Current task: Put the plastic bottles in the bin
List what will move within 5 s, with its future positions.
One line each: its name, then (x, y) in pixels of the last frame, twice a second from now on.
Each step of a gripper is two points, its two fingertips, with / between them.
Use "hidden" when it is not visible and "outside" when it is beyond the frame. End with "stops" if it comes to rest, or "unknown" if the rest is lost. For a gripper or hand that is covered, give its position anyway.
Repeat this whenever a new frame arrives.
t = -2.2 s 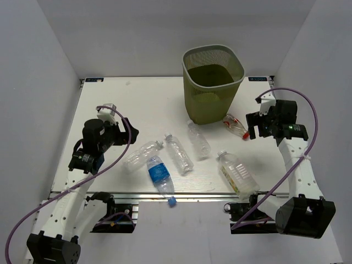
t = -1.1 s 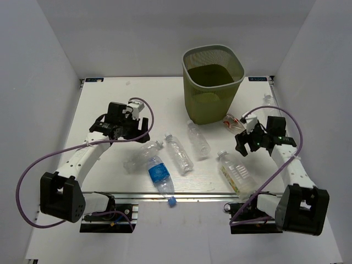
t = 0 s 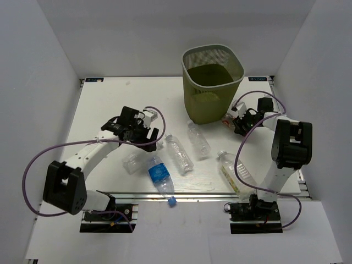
small bottle with red cap: (234, 125) (239, 113) (233, 72) (207, 72) (204, 98) hidden hidden hidden hidden hidden hidden
clear plastic bottle: (141, 157) (141, 159) (140, 159) (141, 160) (141, 156) (154, 121) (187, 55) (208, 74) (210, 97) stops
robot's left gripper: (143, 142)/(156, 149) (143, 147)/(156, 157) (142, 146)/(154, 154) (140, 144)/(155, 153) (143, 147)/(156, 154) (157, 101)/(165, 105) (192, 39)/(202, 44) (206, 47)/(222, 52) (173, 67)/(192, 75) (151, 119)/(168, 125) (151, 123)/(168, 129)
robot's right gripper: (236, 132)/(240, 125) (251, 130)/(255, 121) (231, 75)/(236, 64) (205, 75)/(215, 66) (234, 63)/(244, 52) (230, 155)/(237, 142) (229, 171)/(239, 161) (228, 170)/(240, 162) (227, 172)/(240, 165) (232, 174)/(236, 172) (229, 169)/(238, 163)

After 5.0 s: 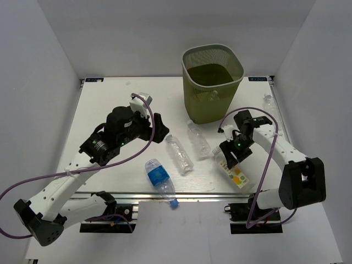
large bottle with fruit label: (233, 170) (216, 179) (212, 183) (212, 184) (213, 185) (213, 187) (213, 188) (212, 174) (212, 162) (207, 138) (198, 103)
robot's left gripper: (151, 123)/(169, 129) (152, 127)/(169, 134) (154, 132)/(170, 139) (159, 142)/(174, 150) (161, 145)/(176, 153) (161, 149)/(176, 157) stops
robot's right gripper: (229, 168)/(238, 162) (230, 154)/(235, 150) (216, 161)/(225, 154) (209, 154)/(219, 149) (203, 154)/(214, 150) (203, 161)/(212, 158) (204, 163)/(211, 161) (201, 148)/(206, 144) (202, 138)/(207, 132) (199, 114)/(204, 106) (197, 73)/(204, 66)

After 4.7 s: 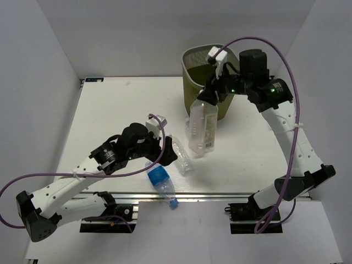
large bottle with fruit label: (203, 124) (195, 88) (209, 57) (218, 70) (207, 78) (204, 80) stops
bottle with blue label: (161, 181) (161, 181) (161, 181) (161, 181) (160, 184) (169, 170) (198, 88) (206, 59) (208, 90) (208, 95) (208, 95)
robot's left gripper: (162, 148)/(177, 157) (160, 149)/(175, 157) (149, 154)/(168, 156) (150, 162)/(169, 160) (147, 181)/(165, 175) (160, 174)/(165, 172) (192, 75)/(200, 75) (197, 48)/(206, 46) (183, 42)/(205, 41) (142, 105)/(162, 105) (155, 137)/(174, 136)
robot's right gripper: (197, 96)/(203, 88) (202, 56)/(210, 49) (221, 24)/(232, 21) (224, 35)/(245, 29) (256, 71)/(278, 69) (261, 95)/(274, 94) (257, 118)/(274, 118) (263, 120)/(281, 121) (263, 119)/(280, 122) (273, 103)/(290, 104) (268, 115)/(275, 114)

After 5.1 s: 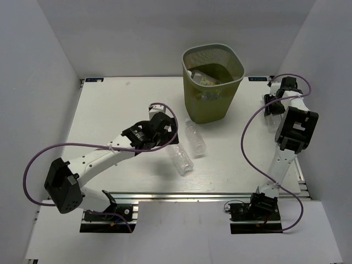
clear plastic bottle: (271, 114) (267, 73) (229, 58) (208, 81) stops
clear plastic bottle: (179, 155) (179, 154) (175, 154) (174, 142) (181, 108) (215, 50) (225, 52) (228, 70) stops
clear plastic bottle: (195, 138) (195, 138) (195, 138) (195, 138) (195, 138) (195, 138) (195, 138) (195, 138) (190, 134) (182, 110) (199, 45)
robot's left gripper: (157, 139)/(176, 137) (162, 153)/(180, 150) (165, 156)/(183, 153) (167, 161)/(177, 160) (176, 114)/(188, 114) (216, 52)/(230, 51) (191, 63)/(212, 64) (121, 121)/(141, 115) (133, 141)/(153, 137) (135, 148)/(153, 144) (138, 146)/(156, 142)
robot's right gripper: (266, 115)/(272, 115) (267, 63)/(276, 59) (218, 63)/(224, 58) (219, 55)/(229, 47) (226, 125)/(227, 121) (219, 152)/(225, 141) (204, 148)/(211, 139) (193, 144)/(205, 137) (193, 148)/(198, 145) (182, 116)/(185, 108) (199, 57)/(207, 52)

